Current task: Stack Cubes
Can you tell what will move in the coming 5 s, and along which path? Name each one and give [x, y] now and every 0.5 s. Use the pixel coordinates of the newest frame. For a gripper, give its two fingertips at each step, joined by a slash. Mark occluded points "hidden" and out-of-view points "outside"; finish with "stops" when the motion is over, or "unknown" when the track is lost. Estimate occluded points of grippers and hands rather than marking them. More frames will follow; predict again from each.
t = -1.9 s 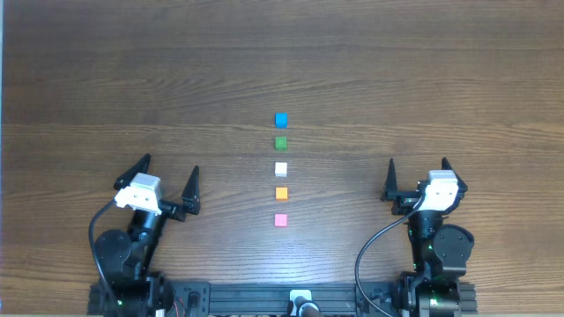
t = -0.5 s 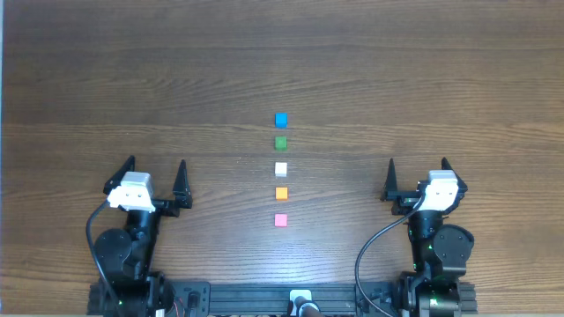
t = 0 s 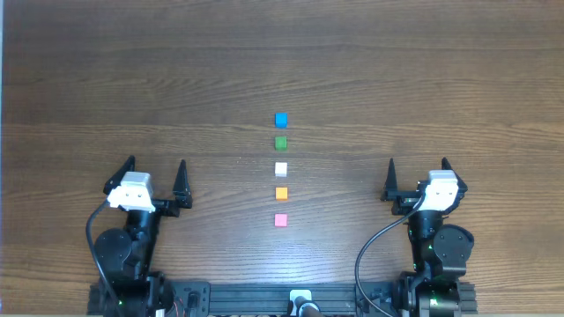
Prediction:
robot's left gripper: [136, 158]/[182, 162] [139, 151]/[187, 160] [126, 155]/[174, 165] [171, 200]/[205, 200] [164, 207]/[201, 199] [220, 189]/[266, 188] [260, 207]/[303, 207] [262, 221]/[303, 219] [265, 222]/[300, 221] [267, 222]/[294, 223] [271, 222]/[289, 223]

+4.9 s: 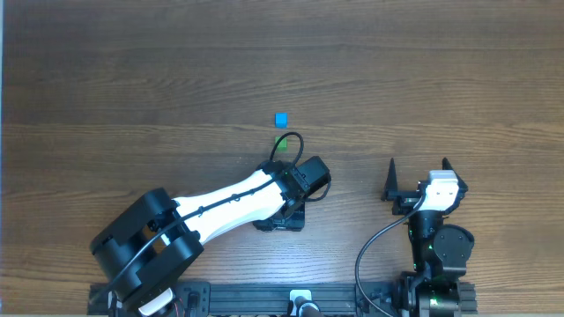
robot's left gripper: [271, 222]/[290, 223] [274, 222]/[286, 223] [276, 222]/[284, 223] [272, 224]/[280, 224] [285, 185]/[294, 185] [277, 167]/[286, 167] stops

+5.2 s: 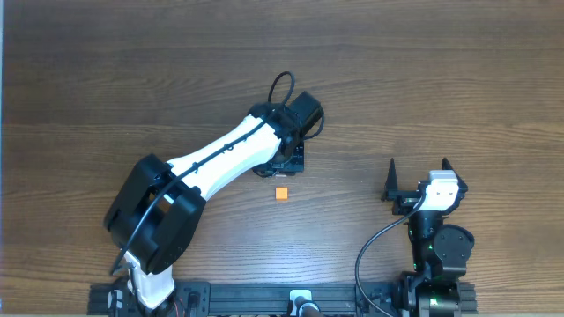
robot's left gripper: [277, 168]/[285, 169] [277, 168]/[285, 169] [276, 169]/[286, 169] [273, 169]/[288, 169] [273, 170]/[287, 170] [274, 169]/[287, 169] [276, 168]/[286, 168] [275, 168]/[285, 168] [269, 168]/[292, 167] [258, 185]/[296, 186] [267, 199]/[303, 200]

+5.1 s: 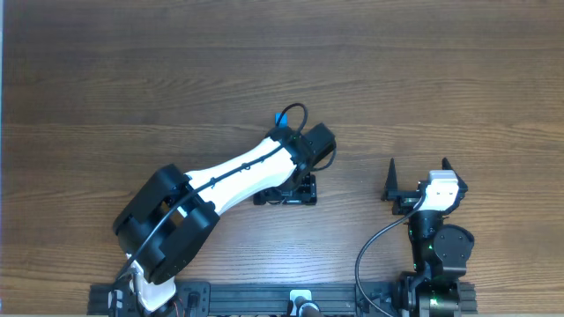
robot's left gripper: [267, 201]/[302, 201] [274, 200]/[289, 199] [277, 199]/[285, 199] [274, 200]/[282, 200] [277, 169]/[286, 168] [276, 163]/[284, 162] [276, 168]/[284, 167] stops

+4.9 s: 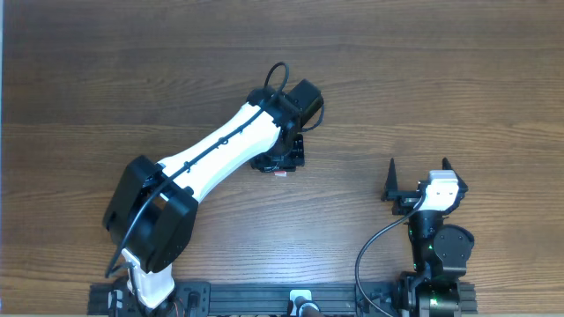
robot's left gripper: [276, 169]/[284, 169] [276, 169]/[284, 169] [275, 169]/[285, 169] [274, 169]/[286, 169] [256, 167]/[297, 165] [199, 121]/[244, 113] [104, 134]/[152, 109] [93, 197]/[124, 163] [119, 213]/[152, 183] [125, 197]/[166, 179] [137, 164]/[185, 172]

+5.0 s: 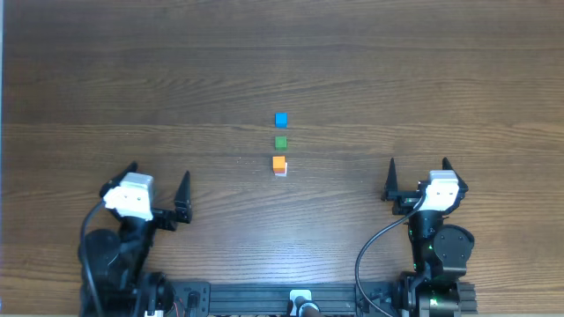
robot's left gripper: [137, 164]/[185, 172] [147, 158]/[193, 168] stops
robot's right gripper: [394, 160]/[442, 159] [394, 160]/[442, 159] [394, 160]/[442, 159] [394, 160]/[442, 159] [376, 163]/[420, 156] [386, 148]/[437, 139] [289, 121]/[335, 111] [266, 132]/[307, 129] [259, 141]/[298, 139] [265, 143]/[300, 140] [272, 142]/[294, 140]

